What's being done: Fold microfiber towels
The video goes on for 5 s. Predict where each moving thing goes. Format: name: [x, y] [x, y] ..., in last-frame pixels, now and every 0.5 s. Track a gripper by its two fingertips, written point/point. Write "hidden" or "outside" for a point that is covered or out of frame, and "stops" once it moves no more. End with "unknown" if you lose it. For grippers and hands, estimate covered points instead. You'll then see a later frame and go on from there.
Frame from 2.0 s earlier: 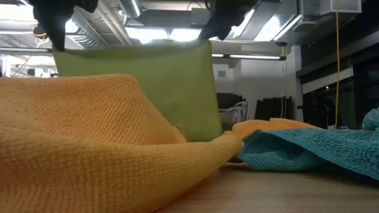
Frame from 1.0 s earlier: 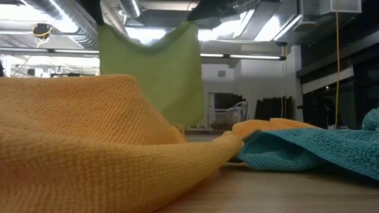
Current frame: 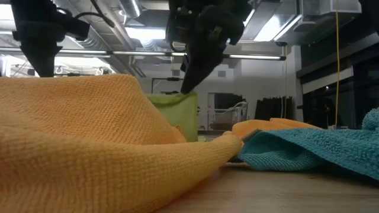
green microfiber towel: [127, 118] [134, 124] [137, 132] [134, 136] stops
orange microfiber towel: [95, 145] [95, 145] [95, 145] [95, 145] [95, 145] [95, 145] [95, 145] [99, 155] [252, 146] [324, 140] [333, 134]
teal microfiber towel: [323, 148] [323, 148] [323, 148] [323, 148] [323, 148] [323, 148] [323, 148] [323, 148] [366, 148] [373, 164] [371, 160]
orange microfiber towel: [277, 133] [277, 133] [277, 133] [277, 133] [277, 133] [277, 133] [277, 133] [277, 133] [284, 134] [290, 137] [290, 137]
robot's left gripper: [51, 86]/[51, 86] [83, 88]/[83, 88] [100, 105]/[100, 105] [101, 106]/[103, 109] [102, 90]/[104, 92] [90, 87]/[91, 88] [95, 79]/[96, 81] stops
robot's right gripper: [184, 92]/[184, 92] [189, 104]/[189, 104] [196, 121]/[196, 121] [199, 124]/[203, 121] [204, 128]/[207, 126] [249, 112]/[247, 113] [157, 87]/[152, 94] [128, 171]/[126, 165] [287, 166]/[266, 159] [333, 137]/[317, 131] [266, 75]/[264, 75]

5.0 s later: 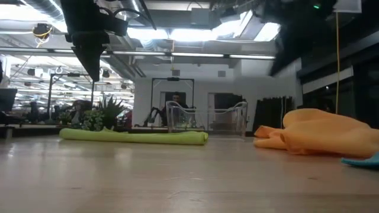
green microfiber towel: [134, 137] [134, 137] [134, 137] [134, 137] [149, 142] [118, 145] [69, 146] stops
robot's left gripper: [96, 79]/[97, 80] [181, 83]/[185, 81] [191, 122]/[197, 123] [177, 133]/[182, 133] [172, 150]/[177, 149] [93, 171]/[92, 166] [100, 109]/[103, 108] [115, 114]/[119, 114] [115, 114]/[119, 114] [115, 113]/[119, 114] [119, 106]/[123, 107]
robot's right gripper: [266, 75]/[264, 75] [239, 42]/[241, 44] [259, 17]/[260, 20] [260, 17]/[261, 21] [260, 17]/[261, 21] [264, 23]/[265, 27] stops

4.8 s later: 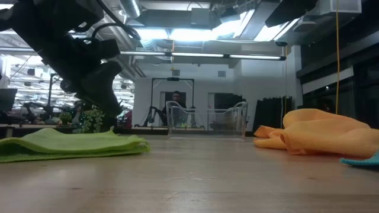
robot's left gripper: [117, 111]/[121, 111] [122, 103]/[126, 104] [124, 107]/[129, 107] [124, 107]/[129, 107] [124, 107]/[129, 107] [124, 109]/[128, 109] [124, 109]/[128, 109] [124, 109]/[128, 109] [122, 112]/[126, 112] stops
robot's right gripper: [265, 25]/[266, 28] [265, 25]/[266, 28] [265, 25]/[266, 28] [265, 25]/[266, 28] [265, 25]/[266, 28] [260, 17]/[261, 21] stops

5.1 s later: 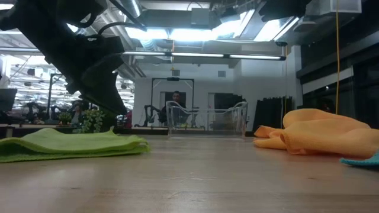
green microfiber towel: [69, 146] [69, 146] [69, 146] [69, 146] [69, 146] [69, 146] [79, 146] [86, 146] [105, 147] [114, 147] [114, 147]
robot's left gripper: [122, 113]/[125, 113] [122, 113]/[125, 113] [120, 115]/[124, 115] [118, 100]/[121, 99] [114, 91]/[116, 90] [106, 82]/[108, 81] [101, 84]/[103, 83] [101, 84]/[103, 83] [99, 85]/[102, 84] [102, 85]/[104, 84] [122, 85]/[123, 83]
robot's right gripper: [259, 15]/[261, 21] [259, 15]/[261, 21] [250, 9]/[254, 19] [185, 59]/[189, 69] [128, 98]/[137, 103] [88, 123]/[100, 124] [116, 145]/[127, 143] [145, 156]/[157, 152] [178, 115]/[184, 112] [236, 102]/[234, 97] [197, 114]/[197, 115]

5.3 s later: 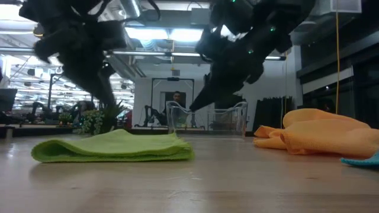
green microfiber towel: [114, 147] [114, 147] [114, 147] [114, 147] [114, 147] [113, 147] [113, 147] [115, 146] [117, 146] [118, 129] [120, 114]
robot's left gripper: [112, 109]/[109, 108] [93, 79]/[82, 74] [74, 88]/[50, 81] [85, 90]/[52, 80] [88, 125]/[54, 124] [69, 160]/[33, 163] [61, 171]/[22, 178] [65, 170]/[44, 175] [60, 171]/[60, 171] [60, 127]/[60, 127] [83, 78]/[83, 78]
robot's right gripper: [194, 107]/[191, 109] [195, 80]/[188, 86] [174, 110]/[168, 111] [169, 103]/[161, 103] [184, 134]/[171, 132] [183, 168]/[173, 162] [183, 169]/[176, 164] [182, 170]/[177, 163] [181, 167]/[180, 167] [185, 148]/[185, 148] [172, 85]/[172, 85]

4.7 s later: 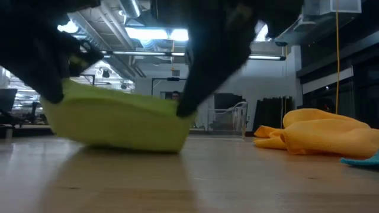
green microfiber towel: [118, 120] [121, 110] [128, 121] [135, 127] [136, 129] [136, 129] [134, 131] [133, 132] stops
robot's left gripper: [64, 99]/[64, 99] [93, 80]/[93, 80] [105, 100]/[105, 100] [111, 116]/[111, 116] [117, 117]/[117, 117] [114, 115]/[114, 115] [115, 115]/[112, 119] [124, 101]/[121, 108] [91, 101]/[88, 104] [92, 66]/[91, 68] [102, 72]/[100, 67]
robot's right gripper: [182, 111]/[182, 111] [168, 86]/[168, 86] [163, 104]/[163, 104] [164, 116]/[164, 116] [172, 118]/[172, 117] [173, 118]/[173, 118] [173, 120]/[175, 117] [177, 114]/[179, 110] [209, 111]/[210, 110] [242, 63]/[245, 60] [208, 70]/[212, 78]

